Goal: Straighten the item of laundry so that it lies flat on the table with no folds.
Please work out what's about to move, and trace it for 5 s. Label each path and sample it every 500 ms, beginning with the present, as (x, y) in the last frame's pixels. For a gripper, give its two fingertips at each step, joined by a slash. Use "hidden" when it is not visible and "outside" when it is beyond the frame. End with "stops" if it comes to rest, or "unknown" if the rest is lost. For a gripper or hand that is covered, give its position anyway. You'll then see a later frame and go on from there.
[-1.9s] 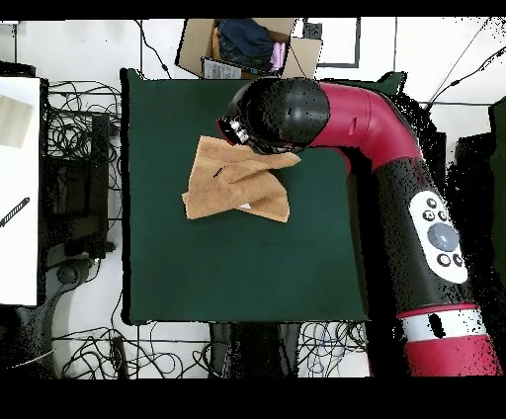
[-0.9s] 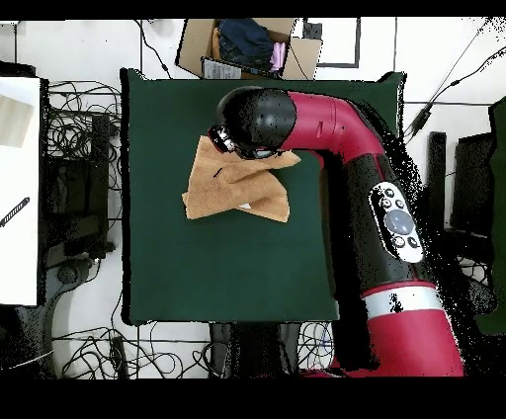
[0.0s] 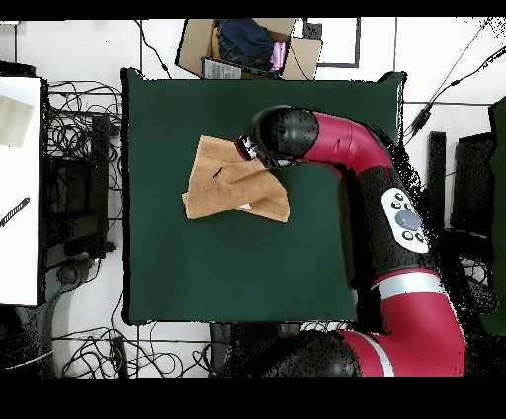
gripper: (248, 146)/(262, 137) (252, 141)/(266, 132) (257, 130)/(272, 121) (265, 123)/(280, 114) (274, 118)/(289, 109) (280, 119)/(295, 111) (283, 121)/(298, 114) (282, 123)/(296, 117) (280, 127)/(294, 120) (277, 133)/(290, 127) (272, 147)/(285, 141)

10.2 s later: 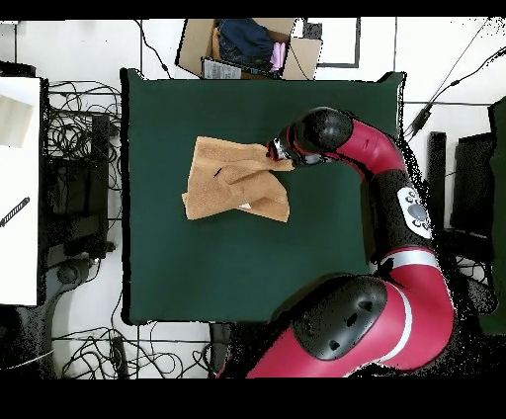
orange towel: (236, 179) (236, 179) (236, 179) (236, 180) (233, 184) (231, 188) (231, 190) stops
gripper: (270, 153)/(283, 148) (270, 153)/(283, 148) (270, 153)/(283, 148) (269, 155)/(281, 150) (263, 160)/(275, 155) (257, 166)/(268, 161) (259, 168)/(270, 164) (254, 169)/(265, 165) (253, 169)/(264, 165) (256, 169)/(262, 166) (259, 167)/(259, 167)

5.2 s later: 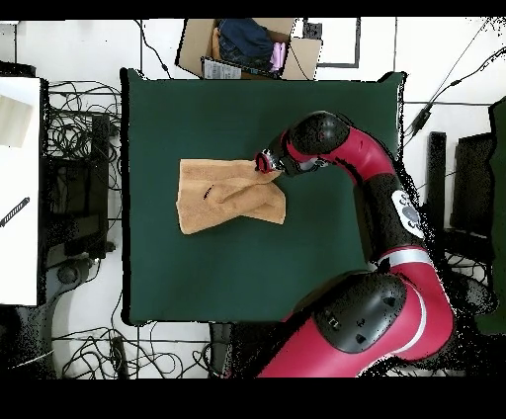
orange towel: (229, 193) (229, 193) (229, 192) (228, 191) (227, 190) (227, 190) (227, 189) (227, 189) (228, 187) (230, 182) (234, 176)
gripper: (259, 167)/(259, 167) (258, 167)/(258, 167) (257, 164)/(257, 164) (256, 159)/(256, 159) (252, 155)/(252, 155) (253, 153)/(253, 153) (253, 153)/(253, 153) (253, 153)/(253, 153) (255, 150)/(255, 150) (260, 143)/(260, 143) (267, 136)/(267, 136)

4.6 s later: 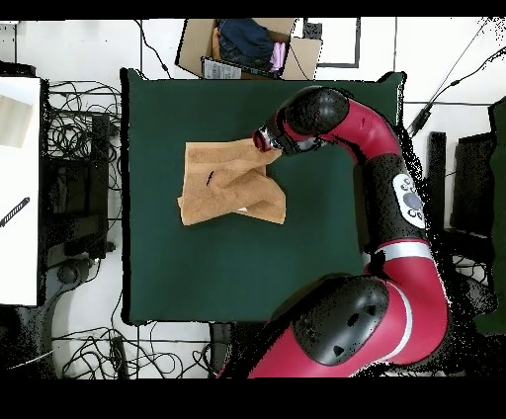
orange towel: (231, 181) (234, 174) (237, 169) (239, 166) (240, 165) (242, 163) (244, 160) stops
gripper: (259, 145)/(259, 145) (266, 137)/(266, 137) (273, 129)/(273, 129) (277, 124)/(277, 124) (279, 123)/(279, 123) (281, 120)/(281, 120) (286, 116)/(286, 116) (289, 115)/(289, 115) stops

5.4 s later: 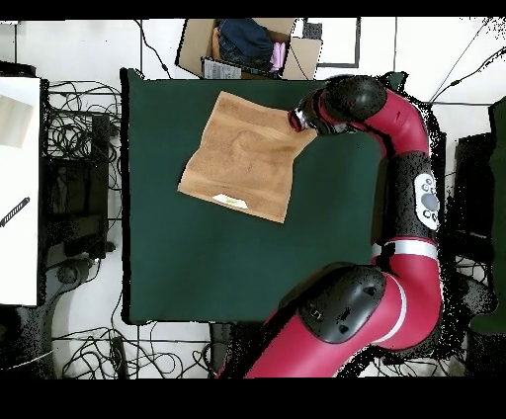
gripper: (300, 117)/(300, 117) (303, 118)/(303, 118) (304, 119)/(304, 119) (304, 120)/(304, 120) (305, 120)/(305, 120) (307, 118)/(307, 118) (307, 119)/(307, 119) (306, 119)/(308, 118) (302, 122)/(314, 115) (306, 123)/(318, 116) (308, 123)/(320, 116)

